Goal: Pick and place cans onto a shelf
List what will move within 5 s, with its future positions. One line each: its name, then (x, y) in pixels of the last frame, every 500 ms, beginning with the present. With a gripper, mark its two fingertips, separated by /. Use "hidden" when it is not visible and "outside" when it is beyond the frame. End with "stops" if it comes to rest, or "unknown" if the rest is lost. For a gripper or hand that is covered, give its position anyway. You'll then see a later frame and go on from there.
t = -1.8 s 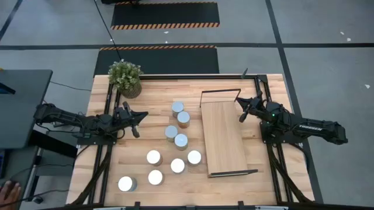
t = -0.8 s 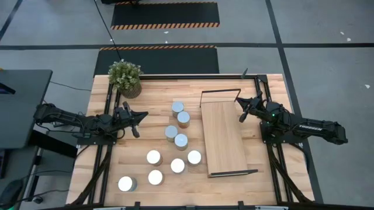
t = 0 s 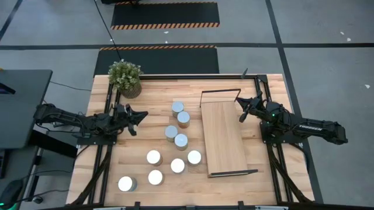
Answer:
green-labelled can: (171, 134) (171, 134) (171, 134) (171, 134) (172, 134) (173, 134) (175, 134) (177, 132) (179, 132) stops
robot's left gripper: (148, 112)/(148, 113) (147, 106)/(148, 107) (158, 102)/(161, 108) (166, 107)/(170, 117) (161, 121)/(165, 132) (164, 128)/(167, 139) (171, 127)/(172, 138) (172, 127)/(174, 136) (174, 124)/(176, 138) (179, 124)/(181, 138) (179, 121)/(183, 134)

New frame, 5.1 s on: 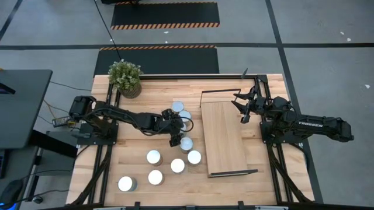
green-labelled can: (181, 130) (179, 129) (178, 128) (193, 118) (208, 114) (212, 116) (213, 114) (212, 110) (212, 107) stops
robot's left gripper: (179, 120)/(183, 134) (179, 123)/(183, 134) (176, 119)/(180, 131) (191, 105)/(194, 117) (209, 104)/(209, 117) (213, 107)/(211, 119) (216, 104)/(213, 119) (213, 97)/(210, 112) (197, 98)/(198, 113) (175, 97)/(178, 111) (170, 102)/(173, 115)

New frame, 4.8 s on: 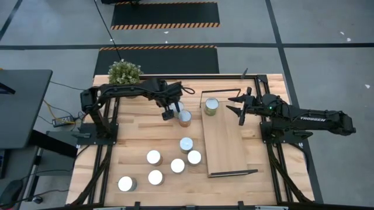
grey can: (178, 110) (178, 110) (182, 109) (187, 107) (191, 106) (204, 121) (211, 128) (213, 127) (212, 123) stops
robot's left gripper: (167, 101)/(170, 114) (176, 102)/(178, 115) (176, 102)/(178, 113) (177, 94)/(179, 105) (189, 95)/(190, 107) (204, 116)/(203, 128) (211, 121)/(208, 133) (213, 119)/(209, 134) (208, 108)/(205, 122) (199, 104)/(199, 120) (184, 108)/(186, 122)

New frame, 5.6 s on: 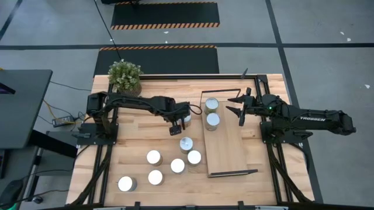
orange-labelled can: (185, 119) (186, 119) (187, 117) (194, 107) (200, 102) (203, 102) (203, 102) (204, 103) (217, 104) (226, 108) (228, 107)
robot's left gripper: (175, 114)/(178, 127) (184, 113)/(188, 126) (187, 113)/(189, 124) (192, 97)/(197, 108) (196, 93)/(203, 104) (199, 93)/(206, 103) (199, 94)/(205, 105) (199, 92)/(206, 108) (196, 95)/(201, 111) (196, 104)/(199, 119) (192, 104)/(196, 118)
robot's right gripper: (226, 106)/(227, 100) (226, 106)/(227, 100) (226, 105)/(228, 99) (227, 104)/(229, 98) (218, 111)/(220, 99) (204, 109)/(206, 94) (198, 107)/(201, 94) (200, 107)/(202, 95) (216, 110)/(218, 98) (224, 113)/(226, 102) (225, 111)/(228, 101)

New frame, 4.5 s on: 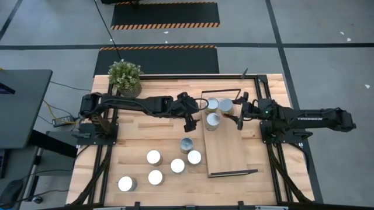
robot's left gripper: (196, 104)/(199, 119) (192, 104)/(196, 118) (193, 104)/(197, 118) (193, 104)/(197, 117) (193, 104)/(197, 118) (193, 103)/(197, 116) (196, 107)/(198, 121) (196, 109)/(198, 123) (196, 110)/(197, 124) (191, 122)/(188, 137) (179, 132)/(176, 147)
robot's right gripper: (224, 113)/(226, 102) (225, 111)/(228, 101) (224, 114)/(227, 104) (224, 114)/(229, 103) (225, 113)/(230, 102) (223, 113)/(227, 102) (221, 114)/(224, 102) (220, 112)/(223, 100) (218, 111)/(222, 99) (216, 115)/(219, 100) (216, 115)/(218, 101)

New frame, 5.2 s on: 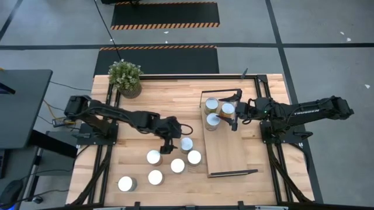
pale green can: (186, 145) (192, 145) (193, 145) (196, 142) (199, 139) (199, 142) (199, 142) (198, 141) (195, 138) stops
robot's left gripper: (180, 133)/(178, 148) (186, 135)/(184, 149) (189, 133)/(187, 148) (193, 127)/(193, 141) (194, 126)/(195, 141) (195, 128)/(194, 144) (192, 126)/(192, 141) (192, 127)/(191, 142) (191, 127)/(191, 142) (184, 125)/(184, 140) (178, 123)/(179, 138)
robot's right gripper: (216, 115)/(218, 100) (214, 116)/(216, 102) (213, 120)/(214, 106) (206, 126)/(207, 111) (204, 133)/(203, 119) (203, 137)/(202, 123) (206, 144)/(201, 131) (205, 143)/(200, 130) (202, 136)/(198, 124) (199, 140)/(197, 127) (191, 144)/(190, 130)

